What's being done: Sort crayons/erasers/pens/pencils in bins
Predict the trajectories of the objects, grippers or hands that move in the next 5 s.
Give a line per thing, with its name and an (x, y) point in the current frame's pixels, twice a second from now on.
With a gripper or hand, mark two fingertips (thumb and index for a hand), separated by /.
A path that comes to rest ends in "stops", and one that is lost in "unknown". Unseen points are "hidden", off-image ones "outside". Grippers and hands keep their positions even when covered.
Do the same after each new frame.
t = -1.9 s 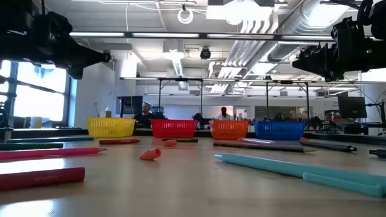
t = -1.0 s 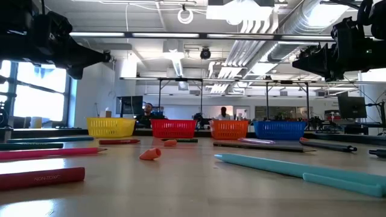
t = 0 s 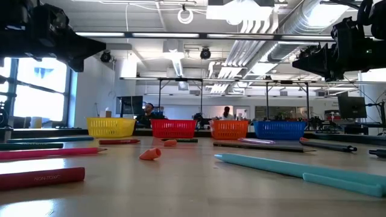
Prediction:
dark green crayon: (180, 140) (180, 140) (180, 140) (180, 140) (180, 140) (180, 140) (180, 140) (180, 140) (173, 139) (201, 105) (215, 102)
robot's left gripper: (106, 46)/(106, 46) (112, 53)/(112, 53) (133, 65)/(133, 65) (152, 83)/(152, 83) (174, 102)/(174, 102) (182, 128)/(181, 129) (177, 138)/(176, 138) (172, 146)/(171, 147) (166, 141)/(166, 141) (197, 104)/(197, 104) (226, 108)/(226, 108)

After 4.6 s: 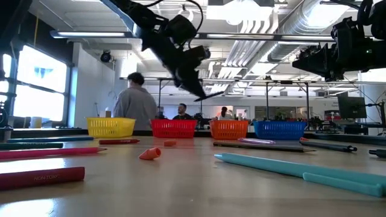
dark green crayon: (209, 96) (217, 104) (224, 111) (229, 115) hidden hidden hidden hidden hidden hidden hidden
human hand: outside outside outside (172, 52)/(169, 69) (165, 20)/(163, 30) outside outside outside outside outside outside
robot's left gripper: (205, 98)/(205, 98) (227, 112)/(227, 112) (226, 115)/(226, 115) (225, 116)/(225, 116) (224, 94)/(224, 94) (224, 92)/(224, 92) (201, 78)/(201, 78) (178, 78)/(178, 78) (170, 81)/(170, 81) (169, 82)/(169, 82) (169, 84)/(169, 84)
robot's right gripper: (292, 66)/(292, 66) (292, 65)/(292, 65) (292, 66)/(292, 66) (292, 66)/(292, 66) (292, 65)/(292, 65) (292, 65)/(292, 65) (292, 66)/(292, 66) (292, 65)/(292, 65) (293, 56)/(293, 56) (281, 62)/(281, 62) (253, 78)/(253, 79)

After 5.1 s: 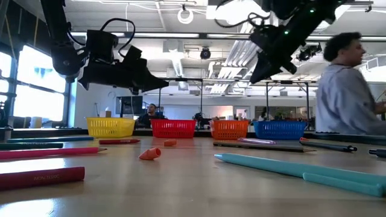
lavender pen: (256, 141) (256, 141) (257, 141) (258, 141) (240, 110) (226, 88) (214, 70) (203, 51) (200, 48) (198, 48) (182, 55)
robot's left gripper: (169, 85)/(169, 85) (168, 89)/(168, 89) (168, 89)/(168, 89) (168, 89)/(168, 89) (170, 85)/(170, 85) (182, 66)/(182, 65) (198, 50)/(198, 42) (204, 39)/(204, 33) (205, 35)/(205, 33) (203, 38)/(203, 37) (191, 41)/(191, 40)
robot's right gripper: (250, 84)/(250, 84) (251, 118)/(252, 118) (257, 141)/(265, 140) (263, 147)/(264, 146) (245, 110)/(246, 110) (206, 73)/(206, 73) (203, 58)/(203, 59) (201, 53)/(201, 54) (200, 51)/(200, 52) (201, 57)/(203, 61) (207, 75)/(209, 77)

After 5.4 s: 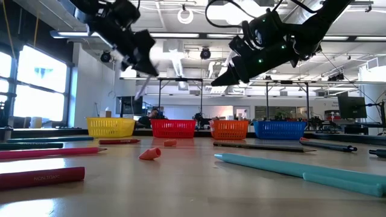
lavender pen: (147, 81) (129, 98) (122, 105) (119, 110) (119, 112) hidden hidden hidden hidden hidden hidden
robot's left gripper: (154, 78)/(155, 78) (132, 97)/(133, 97) (130, 102)/(130, 102) (131, 107)/(132, 107) (129, 108)/(132, 109) (133, 98)/(136, 98) (166, 74)/(166, 74) (174, 59)/(174, 59) (175, 65)/(175, 65) (162, 66)/(162, 66) (164, 64)/(164, 64)
robot's right gripper: (212, 85)/(212, 85) (212, 86)/(212, 86) (212, 86)/(212, 86) (212, 87)/(212, 87) (212, 87)/(212, 87) (213, 87)/(213, 87) (213, 87)/(213, 87) (217, 93)/(217, 93) (235, 78)/(235, 78) (263, 81)/(263, 81) (270, 104)/(274, 106)

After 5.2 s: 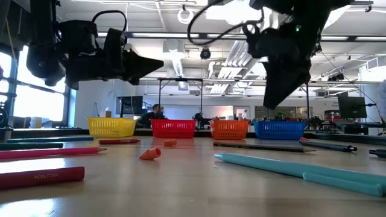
black pencil: (264, 147) (264, 147) (264, 147) (264, 147) (264, 147) (269, 135) (275, 126) (280, 120) (285, 115) (282, 116) (281, 116)
robot's right gripper: (266, 109)/(270, 111) (264, 140)/(268, 139) (268, 145)/(272, 144) (272, 151)/(276, 150) (283, 158)/(285, 156) (286, 142)/(286, 142) (268, 92)/(268, 92) (287, 104)/(287, 104) (294, 115)/(294, 115) (290, 116)/(290, 116) (287, 117)/(287, 117)

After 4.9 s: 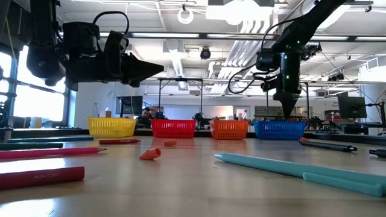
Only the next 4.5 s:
orange-pink cap eraser: (304, 140) (304, 140) (304, 140) (304, 140) (304, 140) (304, 140) hidden hidden (269, 114) (232, 81)
robot's left gripper: (164, 69)/(164, 69) (164, 69)/(164, 69) (164, 71)/(164, 71) (164, 71)/(164, 71) (164, 72)/(164, 72) (164, 74)/(164, 74) (164, 76)/(164, 76) (164, 77)/(164, 77) (163, 84)/(163, 84) (164, 82)/(164, 82)
robot's right gripper: (287, 117)/(287, 117) (291, 118)/(292, 117) (281, 105)/(281, 105) (281, 110)/(281, 110) (299, 112)/(299, 112) (299, 131)/(309, 130) (299, 143)/(308, 142) (301, 141)/(304, 141) (264, 112)/(266, 113) (228, 71)/(230, 72)

